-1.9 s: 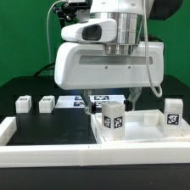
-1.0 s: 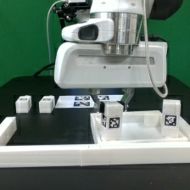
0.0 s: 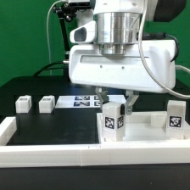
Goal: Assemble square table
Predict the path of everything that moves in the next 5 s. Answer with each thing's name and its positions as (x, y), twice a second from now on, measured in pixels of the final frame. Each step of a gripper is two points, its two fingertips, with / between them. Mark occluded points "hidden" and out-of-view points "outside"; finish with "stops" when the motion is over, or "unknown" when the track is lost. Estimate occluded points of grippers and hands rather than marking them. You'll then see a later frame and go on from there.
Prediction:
white table leg with tags: (114, 123) (114, 122) (114, 122) (114, 122) (114, 122) (114, 122) (113, 122) (112, 122) (110, 122) stops
white table leg with tags: (176, 121) (176, 120) (175, 121) (175, 121) (175, 121) (175, 121) (175, 121) (173, 121) stops
gripper: (109, 112)/(123, 114) (113, 111)/(121, 114) (107, 110)/(124, 115) (96, 110)/(127, 115) (93, 112)/(129, 114) (94, 112)/(131, 112) (101, 112)/(122, 112) (103, 112)/(120, 113) (102, 112)/(118, 114) (98, 111)/(121, 114) (104, 99)/(133, 103)

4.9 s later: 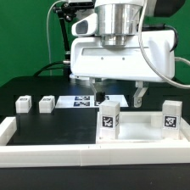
white square tabletop: (142, 132) (142, 132) (142, 132) (142, 132) (142, 132) (142, 132) (142, 132) (142, 132) (142, 132) (139, 131) (132, 129)
white table leg with tags: (109, 121) (109, 121) (109, 121) (109, 121) (109, 121) (109, 121) (110, 121) (111, 122) (113, 122) stops
white table leg with tags: (172, 121) (172, 121) (172, 121) (172, 121) (172, 121) (172, 121) (172, 121) (173, 121) (174, 120) (172, 118) (168, 115)
gripper: (102, 102)/(132, 106) (109, 96)/(136, 99) (113, 95)/(132, 99) (116, 95)/(133, 100) (122, 101)/(132, 107) (122, 101)/(133, 108) (124, 110)/(132, 117) (122, 113)/(129, 119) (119, 117)/(120, 118) (118, 117)/(119, 118) (107, 115)/(109, 116)

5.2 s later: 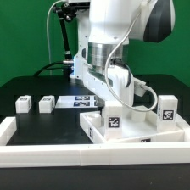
white square tabletop: (130, 128) (129, 128) (124, 126) (122, 125) (121, 120) (116, 117) (110, 116) (107, 115) (108, 115) stops
white table leg with tags: (113, 121) (115, 121) (120, 121) (125, 119) (142, 112) (145, 106) (133, 106) (119, 107) stops
white table leg with tags: (167, 114) (166, 113) (161, 109) (159, 106) (148, 97) (135, 93) (134, 93) (137, 95) (138, 95) stops
gripper: (102, 115)/(104, 116) (100, 115)/(101, 116) (90, 116)/(92, 117) (84, 116)/(86, 117) (85, 116)/(88, 116) (83, 117)/(85, 117) (84, 117)/(84, 117) (80, 118)/(82, 117) (75, 115)/(94, 113) (73, 96)/(100, 96) (70, 97)/(98, 97)

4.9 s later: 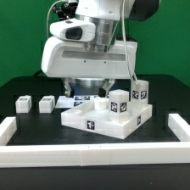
white square tabletop: (109, 115) (109, 115) (109, 115) (109, 115) (109, 115) (109, 115) (109, 115) (110, 115) (109, 115) (105, 111) (104, 110)
white table leg with tags: (119, 107) (119, 107) (119, 107) (119, 107) (119, 107) (119, 107) (118, 107) (114, 107) (114, 106) (117, 103) (118, 102)
white table leg with tags: (140, 95) (140, 95) (140, 95) (140, 95) (140, 95) (140, 95) (140, 95) (143, 97) (141, 96) (133, 91) (131, 90)
gripper: (72, 97)/(99, 97) (68, 92)/(97, 96) (69, 91)/(97, 94) (66, 91)/(93, 95) (64, 94)/(90, 97) (59, 95)/(82, 99) (64, 98)/(87, 103) (64, 102)/(87, 108) (62, 104)/(85, 110) (70, 106)/(77, 108) (72, 106)/(74, 107)

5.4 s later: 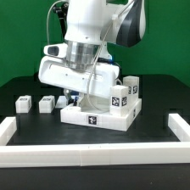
white square tabletop: (104, 110) (112, 109) (111, 108) (111, 109) (103, 110) (99, 112) (102, 117) (110, 121) (111, 123) (119, 127) (126, 129)
white table leg with tags: (119, 101) (138, 100) (143, 96) (143, 93) (131, 91) (118, 90) (117, 93) (126, 94) (127, 96) (135, 99) (142, 101)
white table leg with tags: (131, 90) (132, 88) (122, 86) (108, 85) (90, 87) (76, 91) (73, 95) (82, 96) (82, 98) (88, 101) (94, 102)
gripper: (72, 106)/(74, 107) (83, 109)/(86, 109) (81, 109)/(84, 109) (95, 114)/(97, 114) (95, 116)/(96, 116) (108, 120)/(108, 119) (113, 124)/(112, 123) (125, 130)/(124, 129) (125, 132)/(124, 130) (134, 137)/(133, 136) (146, 139)/(145, 138)

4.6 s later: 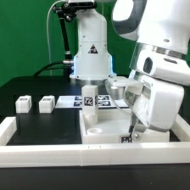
white square tabletop: (121, 128) (127, 129) (132, 130) (134, 130) stops
white table leg with tags: (137, 100) (143, 101) (148, 101) (150, 101) stops
white table leg with tags: (90, 102) (95, 102) (100, 103) stops
gripper: (135, 138)/(135, 137) (146, 139)/(146, 138) (143, 141)/(140, 135) (141, 141)/(136, 126) (143, 114)/(139, 104) (123, 74)/(133, 71) (109, 74)/(122, 71) (80, 70)/(102, 71) (66, 71)/(90, 72) (48, 72)/(75, 72) (38, 77)/(65, 76)

